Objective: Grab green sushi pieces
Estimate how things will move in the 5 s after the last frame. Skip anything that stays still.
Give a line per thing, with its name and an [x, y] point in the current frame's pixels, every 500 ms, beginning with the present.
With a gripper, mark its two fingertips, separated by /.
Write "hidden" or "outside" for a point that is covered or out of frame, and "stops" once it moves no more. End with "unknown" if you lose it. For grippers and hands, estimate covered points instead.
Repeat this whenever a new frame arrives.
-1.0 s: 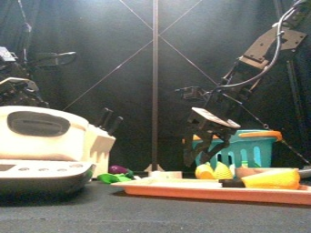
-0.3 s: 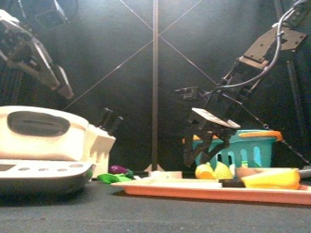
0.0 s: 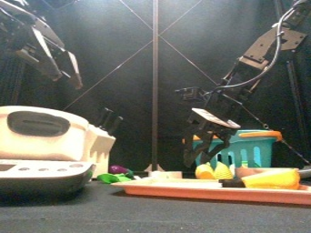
left gripper: [56, 79]/[79, 88] [29, 70]/[49, 92] [75, 79]/[61, 94] [86, 103]/[57, 112] [73, 106]/[35, 115] [63, 112]/[18, 119] [67, 124]/[21, 130] [70, 136]/[24, 142] [74, 139]/[26, 145] stops
right gripper: [187, 166]/[201, 164] [187, 166]/[201, 164] [190, 169]/[205, 165] [188, 168]/[201, 165] [183, 170]/[195, 168] [179, 172]/[190, 170] [178, 171]/[189, 170] stops

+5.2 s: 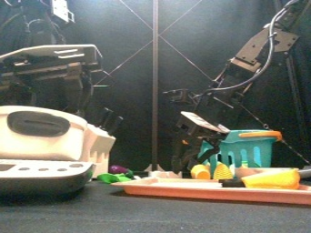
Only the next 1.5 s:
left gripper: [72, 142]/[27, 147] [66, 143]/[31, 147] [64, 138]/[34, 142] [65, 131]/[37, 137]

